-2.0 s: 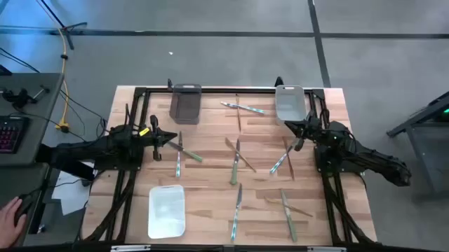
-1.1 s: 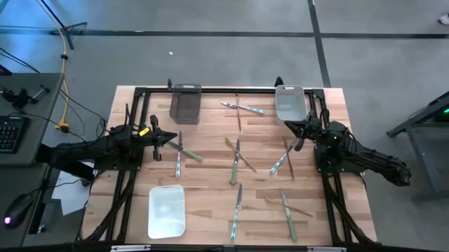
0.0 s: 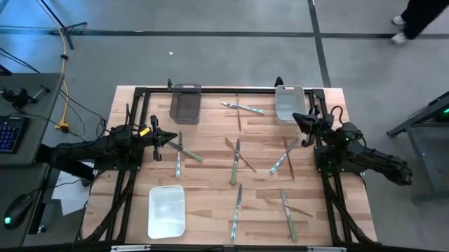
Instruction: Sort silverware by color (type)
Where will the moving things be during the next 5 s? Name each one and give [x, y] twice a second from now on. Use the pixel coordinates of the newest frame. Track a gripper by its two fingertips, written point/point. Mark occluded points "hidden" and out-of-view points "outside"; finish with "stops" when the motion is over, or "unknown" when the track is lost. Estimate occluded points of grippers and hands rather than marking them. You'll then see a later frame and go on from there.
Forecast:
wooden knife: [240, 154] [240, 154] [240, 154] [240, 154] [240, 154] [240, 153] [241, 153] [238, 152] [232, 147] [214, 122] [193, 102]
robot's right gripper: [292, 115]/[292, 115] [273, 125]/[273, 125] [250, 140]/[251, 136] [243, 154]/[246, 149] [239, 157]/[242, 153] [241, 156]/[243, 152] [243, 154]/[243, 153] [242, 154]/[242, 154] [236, 151]/[236, 151] [209, 112]/[209, 112] [189, 99]/[189, 99]

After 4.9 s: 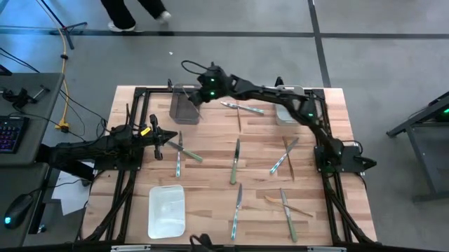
wooden knife: [192, 102] [194, 102] [194, 102] [201, 106] [215, 109] [215, 109] [215, 109] [217, 109] [218, 109] [211, 107] [189, 96]
robot's right gripper: [189, 98]/[189, 98] [192, 101]/[192, 101] [191, 99]/[192, 99] [192, 100]/[194, 100] [199, 102]/[201, 100] [222, 114]/[223, 108] [222, 116]/[223, 110] [224, 112]/[224, 111] [223, 112]/[223, 112] [218, 112]/[218, 112] [192, 102]/[192, 102]

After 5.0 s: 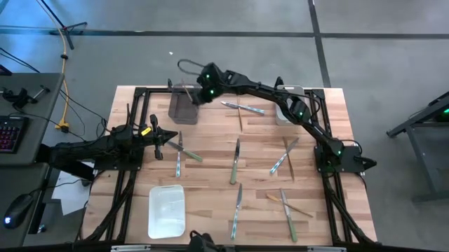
robot's left gripper: [178, 133]/[178, 133] [178, 133]/[178, 133] [178, 133]/[178, 133] [178, 133]/[178, 133] [178, 136]/[178, 136] [179, 139]/[179, 139] [181, 144]/[181, 144] [185, 148]/[185, 148] [190, 149]/[190, 153] [193, 151]/[191, 156] [194, 154]/[192, 157]
robot's right gripper: [192, 102]/[192, 102] [190, 103]/[190, 103] [193, 106]/[193, 106] [191, 104]/[193, 104] [201, 101]/[201, 101] [192, 119]/[192, 119] [210, 128]/[210, 128] [237, 136]/[237, 136] [241, 137]/[241, 137] [240, 143]/[240, 143] [240, 144]/[240, 144]

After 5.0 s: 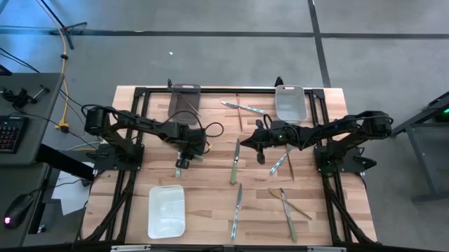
green-handled knife: [186, 151] [188, 150] [187, 172] [181, 209] [175, 220] [173, 215] [173, 213] [175, 212] stops
robot's left gripper: [194, 154]/[192, 157] [196, 153]/[195, 155] [202, 175]/[201, 177] [189, 223]/[187, 225] [184, 225]/[182, 227] [179, 221]/[178, 222] [182, 219]/[178, 223] [184, 207]/[183, 209] [181, 196]/[181, 196] [182, 191]/[182, 191] [186, 193]/[186, 193]

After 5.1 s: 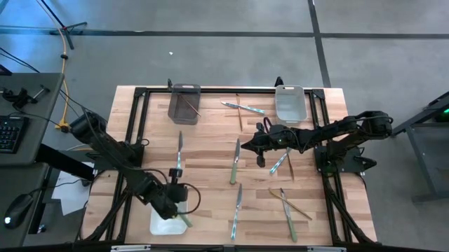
knife with blue patterned handle: [283, 157] [283, 157] [283, 157] [283, 157] [283, 156] [284, 136] [279, 113] [278, 106] [282, 107] [286, 107] [290, 107]
robot's left gripper: [187, 194]/[187, 194] [200, 200]/[200, 200] [209, 184]/[209, 184] [209, 181]/[209, 181] [210, 180]/[210, 180] [210, 179]/[210, 179] [210, 177]/[210, 177] stops
robot's right gripper: [241, 147]/[241, 147] [254, 153]/[254, 152] [275, 168]/[274, 160] [274, 173]/[272, 166] [272, 167]/[272, 167] [262, 147]/[262, 147] [263, 124]/[263, 124] [252, 102]/[252, 102] [269, 115]/[268, 114] [271, 112]/[271, 111] [271, 113]/[271, 112]

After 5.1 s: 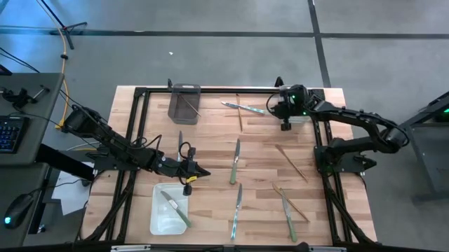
clear plastic container: [295, 104] [297, 106] [298, 108] [298, 108] [297, 108] [295, 107] [294, 107] [288, 107] [281, 106] stops
robot's right gripper: [271, 111]/[271, 110] [272, 108]/[273, 104] [270, 106]/[273, 101] [268, 109]/[269, 103] [270, 107]/[270, 103] [268, 100]/[269, 100] [282, 87]/[282, 87] [285, 84]/[285, 84] [290, 88]/[292, 88] [285, 92]/[292, 92] [281, 97]/[282, 97]

